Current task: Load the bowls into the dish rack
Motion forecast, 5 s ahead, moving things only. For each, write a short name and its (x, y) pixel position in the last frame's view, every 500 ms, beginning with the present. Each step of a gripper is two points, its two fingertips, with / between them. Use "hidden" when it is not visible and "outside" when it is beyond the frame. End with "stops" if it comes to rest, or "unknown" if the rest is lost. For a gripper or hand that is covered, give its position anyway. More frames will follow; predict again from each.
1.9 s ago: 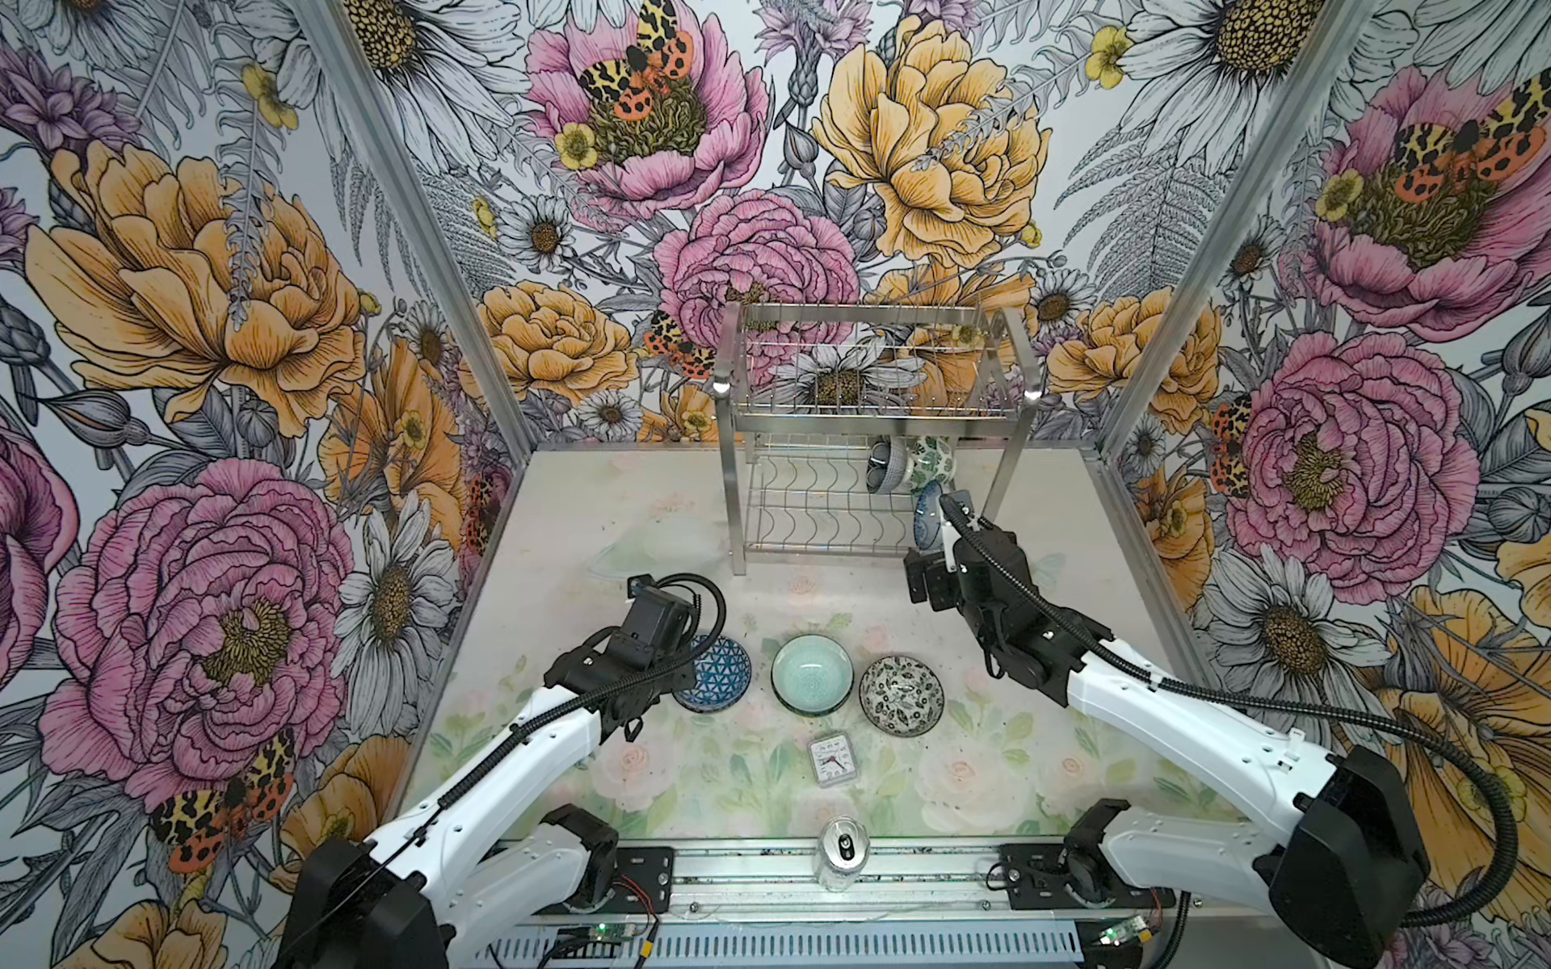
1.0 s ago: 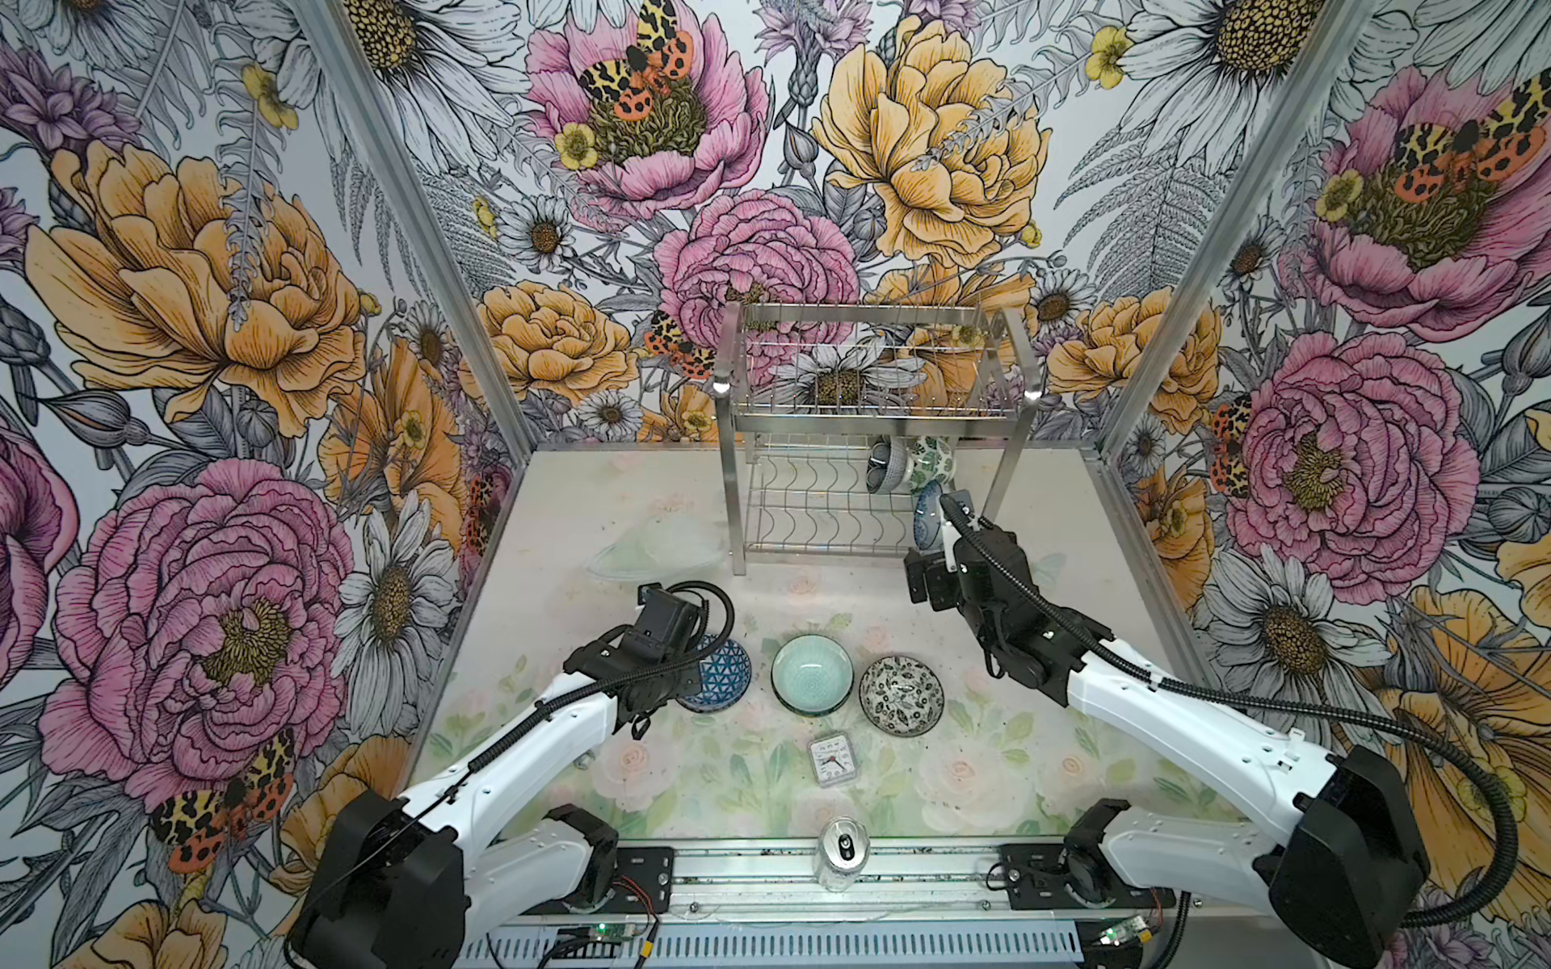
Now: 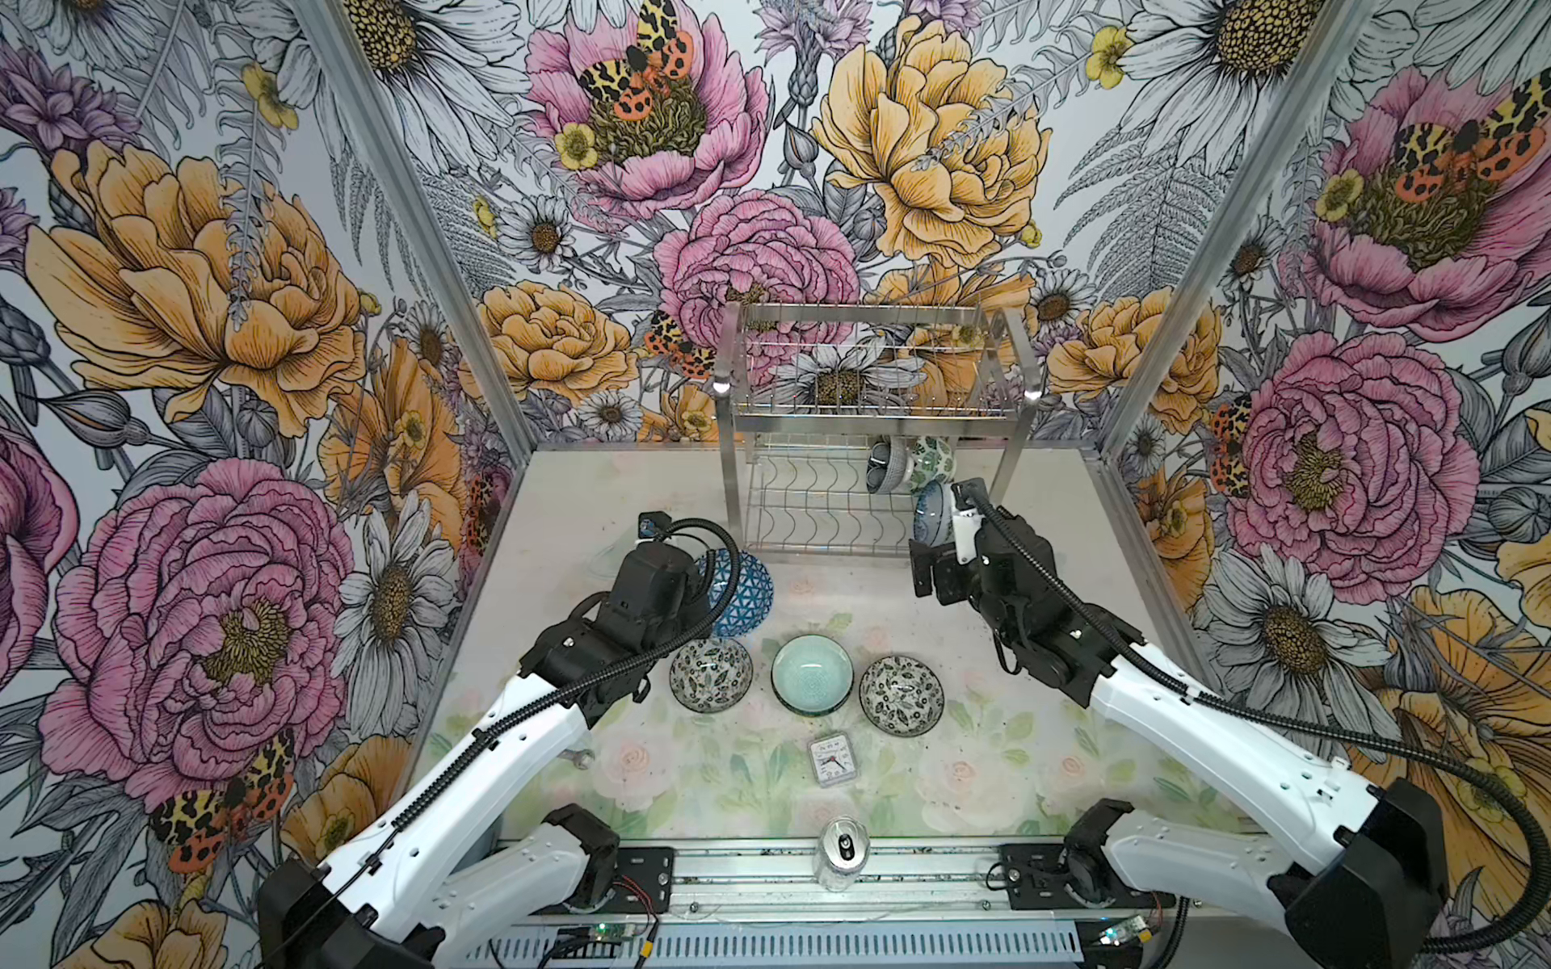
blue patterned bowl: (732, 591) (807, 563) (842, 548) (858, 539) (863, 532) (868, 526) hidden hidden hidden hidden hidden
left gripper: (700, 603)/(710, 598) (775, 575)/(787, 570) (808, 560)/(820, 556) (795, 553)/(807, 544) (750, 549)/(764, 534) (705, 545)/(720, 523) stops
right gripper: (916, 550)/(940, 557) (888, 537)/(920, 548) (875, 548)/(893, 555) (869, 547)/(882, 550) (867, 537)/(881, 538) (865, 528)/(880, 526) (877, 519)/(895, 512) (887, 511)/(908, 501) (887, 509)/(907, 499) (885, 511)/(911, 499) (887, 506)/(923, 492)

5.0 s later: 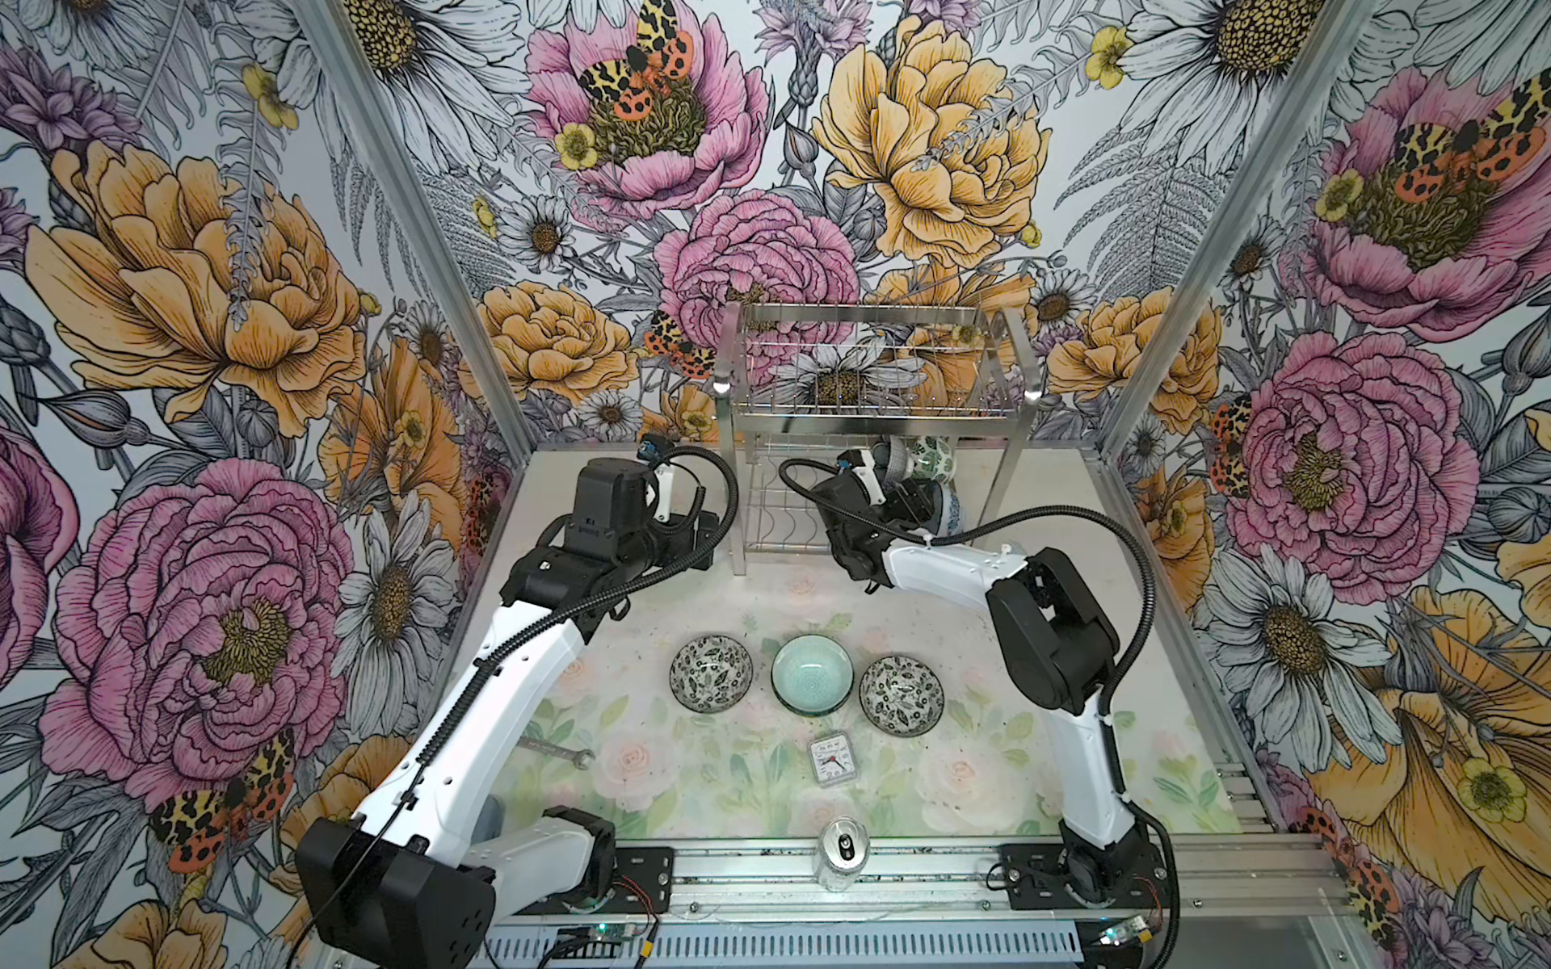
left gripper: (698, 552)/(715, 528) (698, 552)/(715, 528) (729, 581)/(750, 557) (767, 639)/(791, 624) (775, 669)/(799, 668) stops
right gripper: (887, 506)/(923, 492) (887, 504)/(929, 492) (889, 547)/(919, 550) (916, 560)/(940, 568) stops

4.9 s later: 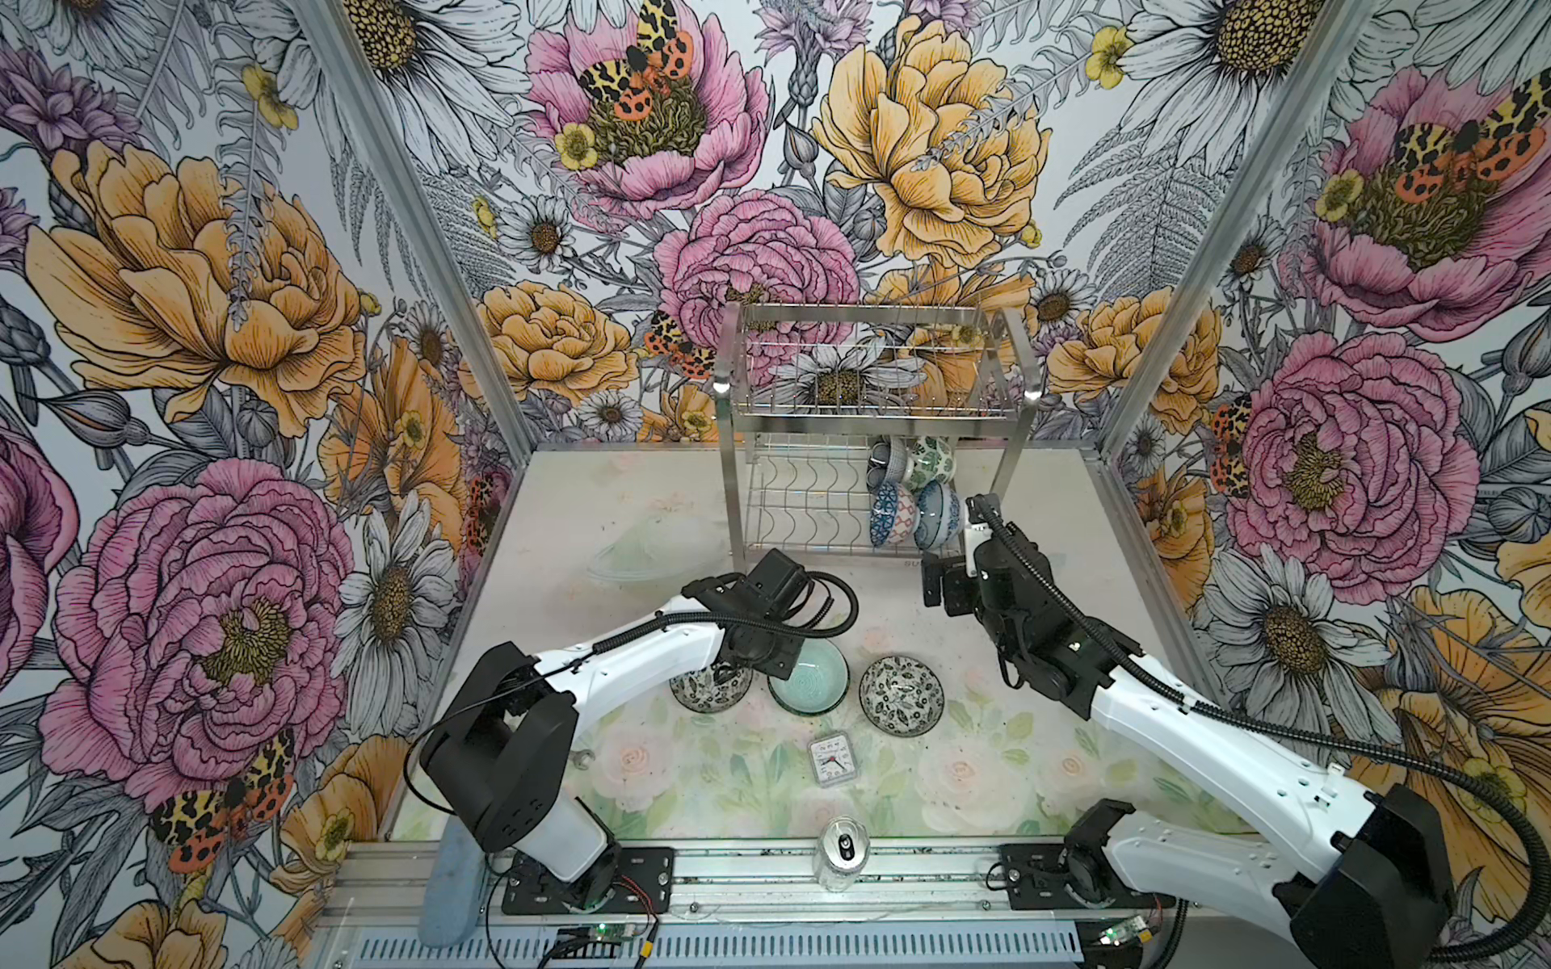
mint green bowl: (809, 673) (806, 653) (816, 595) (839, 552) (853, 540) (851, 540) (851, 529) hidden hidden hidden hidden
left gripper: (778, 666)/(792, 664) (772, 652)/(785, 650) (777, 605)/(789, 600) (803, 564)/(813, 559) (814, 555)/(824, 547) (799, 557)/(814, 543) (740, 550)/(759, 525) (710, 552)/(729, 528) (698, 556)/(717, 531) stops
right gripper: (926, 564)/(950, 574) (929, 564)/(953, 574) (920, 559)/(947, 569) (872, 552)/(905, 559) (863, 552)/(882, 557) (869, 547)/(881, 551) (864, 536)/(876, 535) (856, 513)/(872, 507) (848, 489)/(865, 482) (846, 469)/(861, 460) (849, 459)/(864, 450)

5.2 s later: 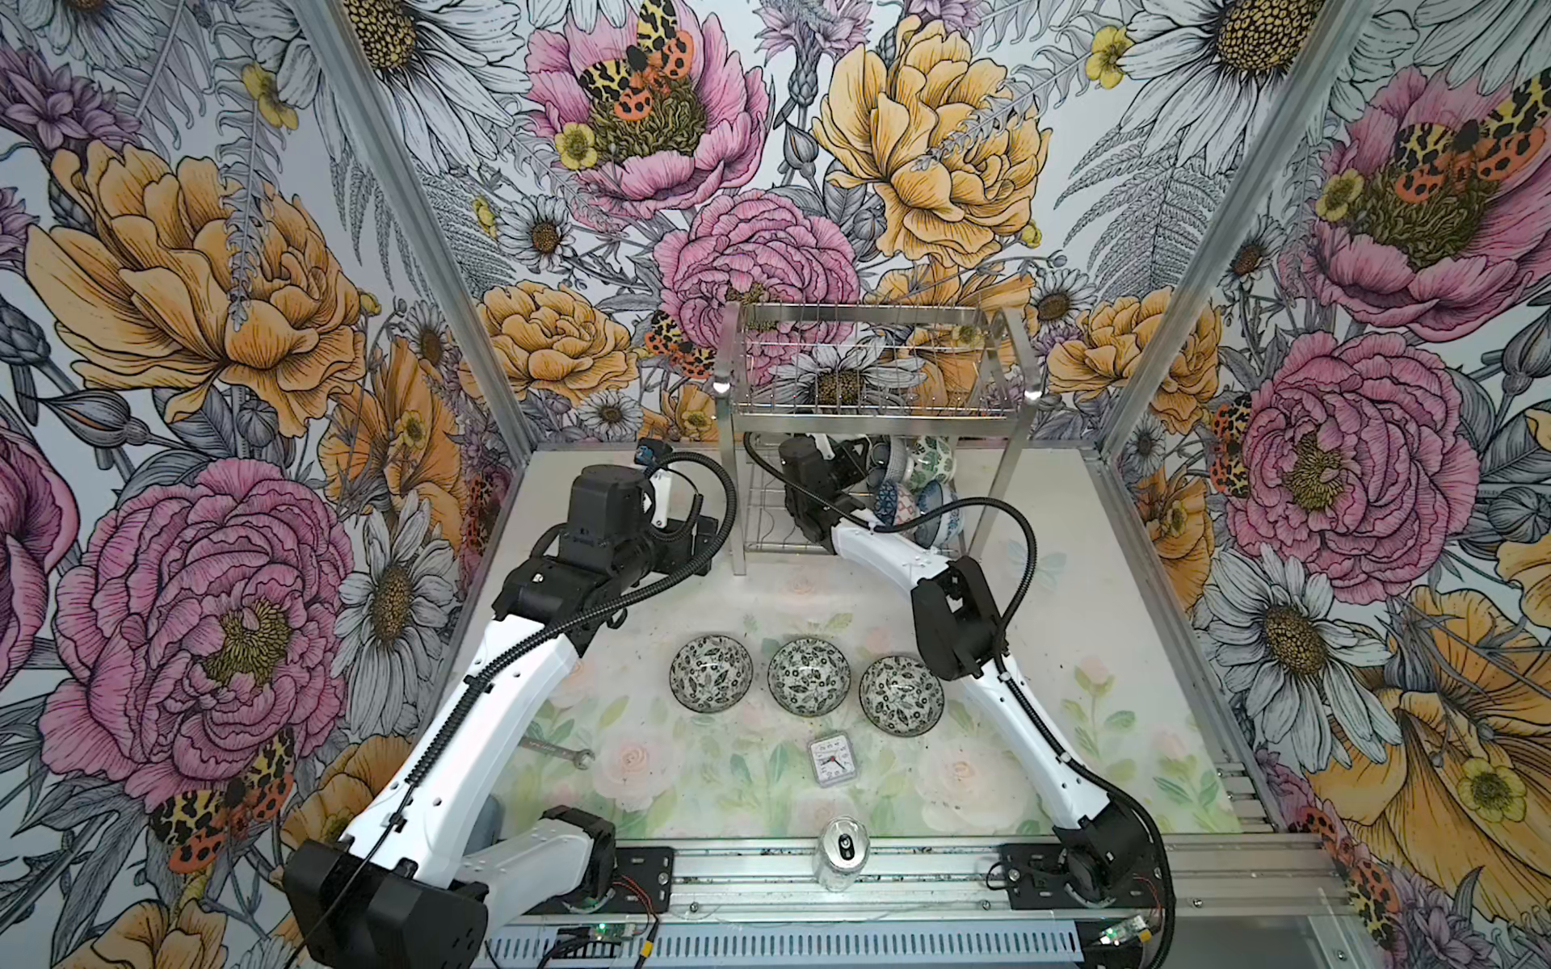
left gripper: (693, 557)/(715, 531) (693, 557)/(715, 531) (693, 557)/(715, 531) (693, 557)/(715, 531) (694, 558)/(716, 531) (696, 560)/(718, 533) (700, 566)/(722, 540) (696, 620)/(721, 607) (687, 668)/(716, 661) (685, 676)/(711, 671) (691, 678)/(705, 673)
right gripper: (851, 458)/(865, 448) (853, 458)/(870, 448) (843, 463)/(860, 453) (843, 466)/(866, 454) (849, 463)/(879, 452) (858, 459)/(894, 449) (859, 507)/(893, 497) (876, 548)/(905, 558) (893, 552)/(919, 562) stops

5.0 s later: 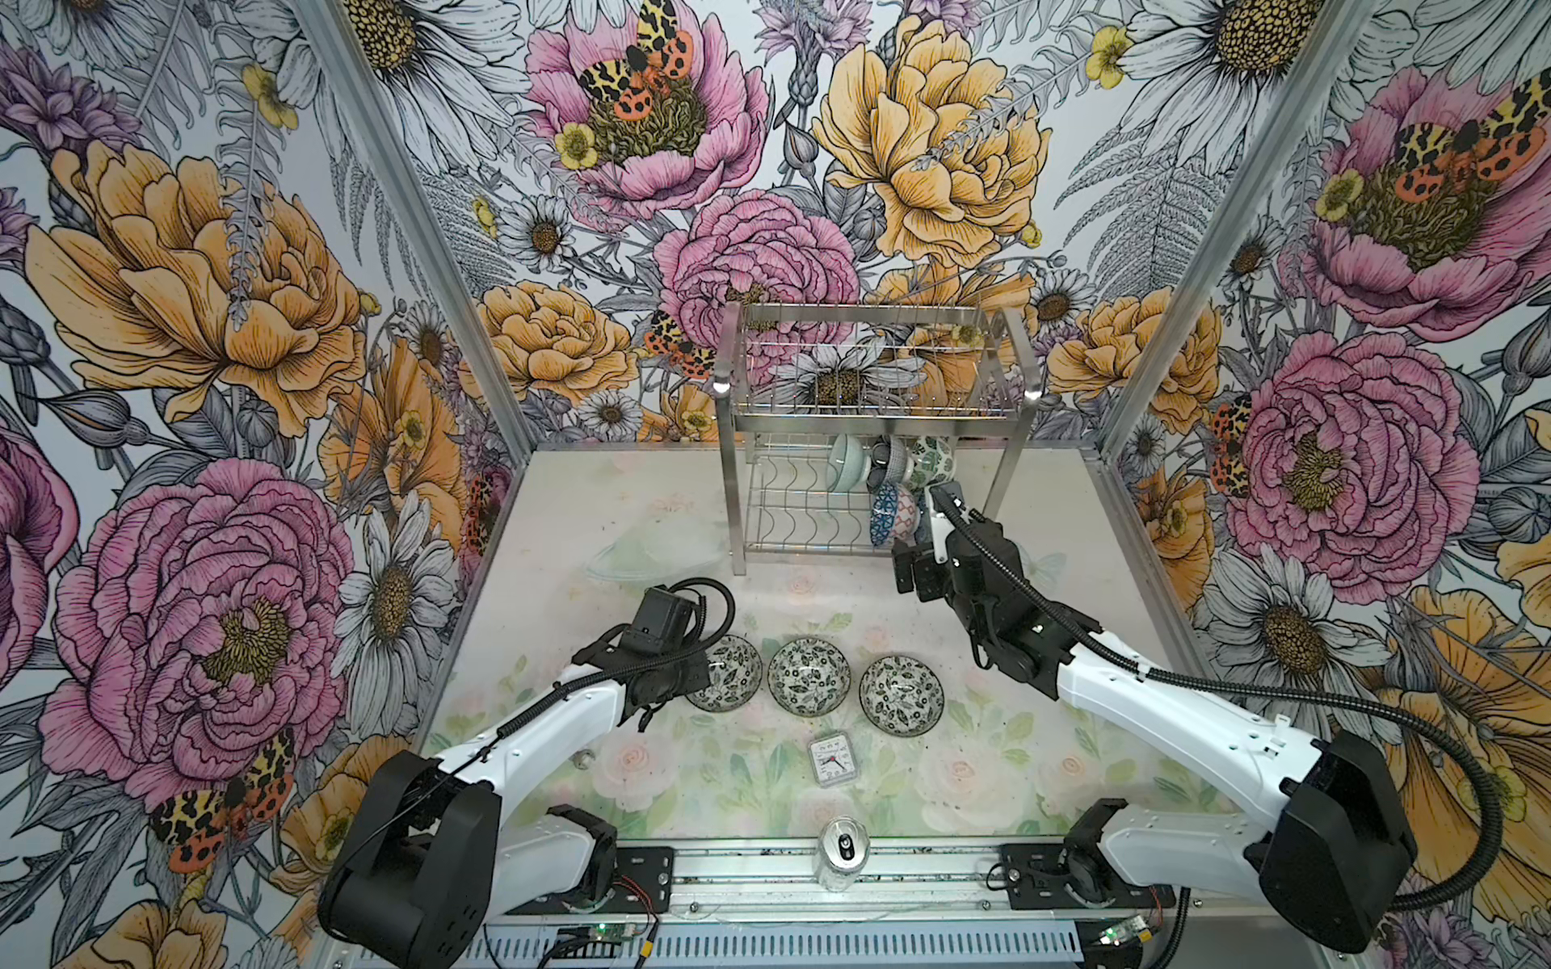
black and white leaf-patterned bowl: (720, 671) (722, 664) (715, 608) (795, 558) (838, 543) (841, 543) (841, 545) (841, 535) (838, 528) hidden hidden
left gripper: (691, 678)/(705, 673) (693, 676)/(705, 671) (683, 623)/(695, 615) (766, 573)/(778, 566) (809, 560)/(822, 552) (809, 560)/(824, 550) (805, 552)/(826, 526) (717, 551)/(737, 523) (675, 562)/(694, 537) stops
right gripper: (899, 550)/(926, 560) (902, 552)/(928, 562) (902, 550)/(928, 560) (876, 546)/(904, 554) (860, 555)/(880, 560) (868, 550)/(880, 555) (868, 550)/(880, 555) (858, 537)/(871, 537) (849, 518)/(865, 512) (852, 505)/(869, 497) (851, 500)/(868, 491)

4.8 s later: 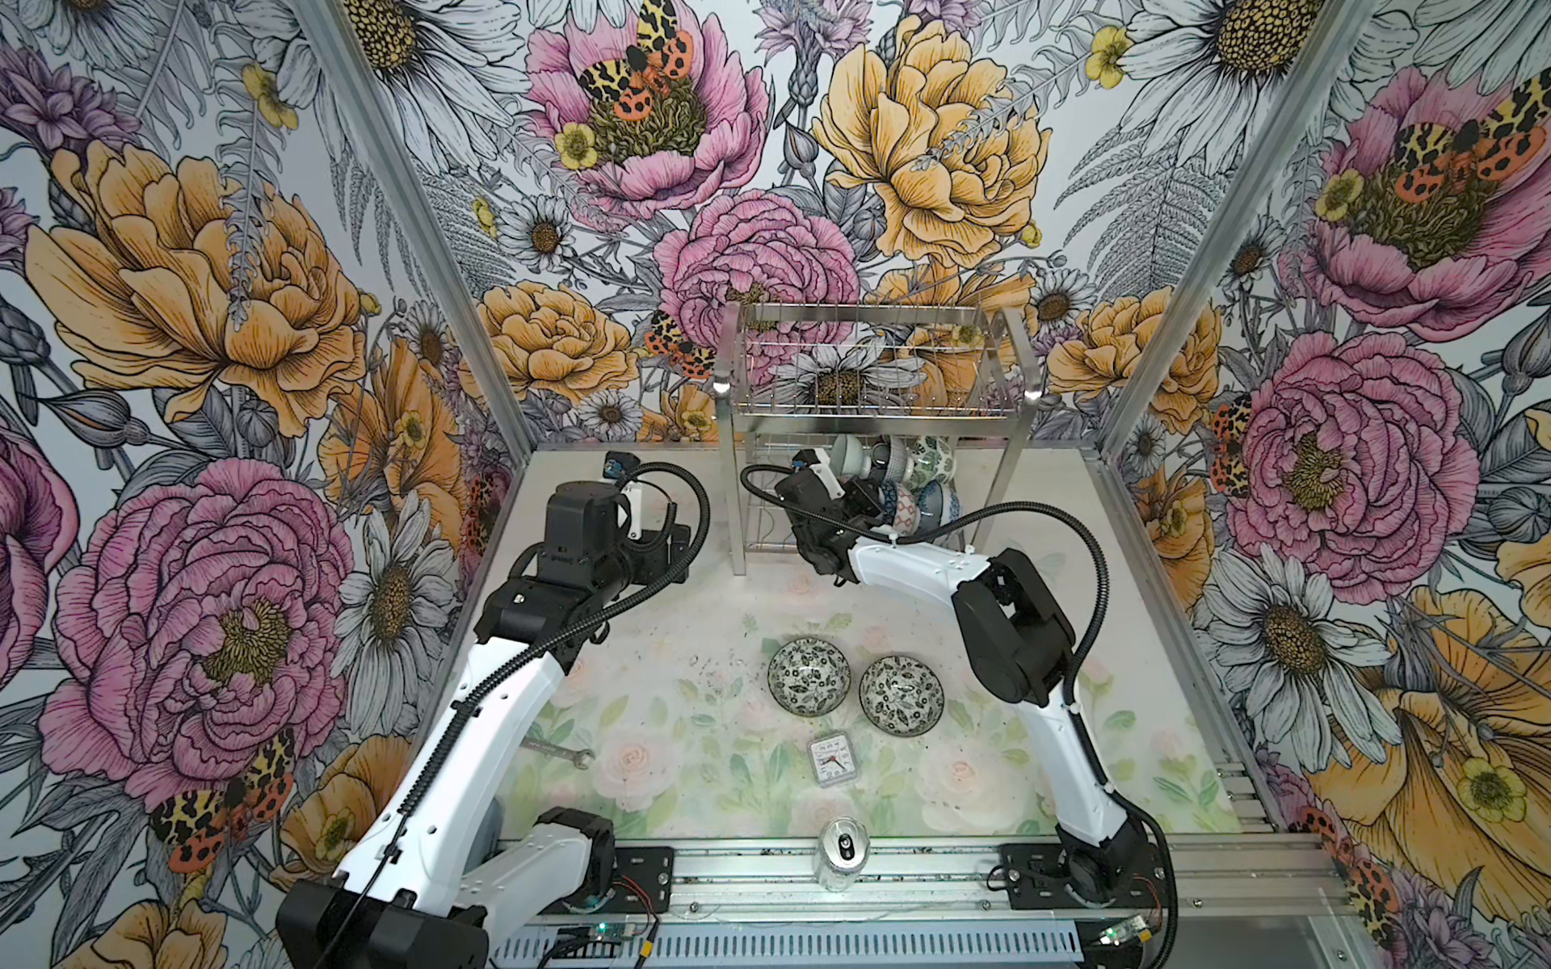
left gripper: (666, 562)/(686, 535) (666, 562)/(686, 535) (666, 562)/(686, 535) (666, 562)/(686, 535) (668, 562)/(688, 535) (673, 564)/(692, 537) (698, 574)/(719, 547) (730, 615)/(751, 591) (766, 669)/(792, 664) (773, 683)/(795, 678) (765, 671)/(783, 666)
right gripper: (851, 501)/(868, 492) (851, 499)/(868, 489) (851, 501)/(868, 492) (844, 508)/(864, 496) (843, 511)/(867, 497) (843, 509)/(873, 495) (830, 547)/(859, 539) (882, 557)/(909, 564) (904, 557)/(931, 567) stops

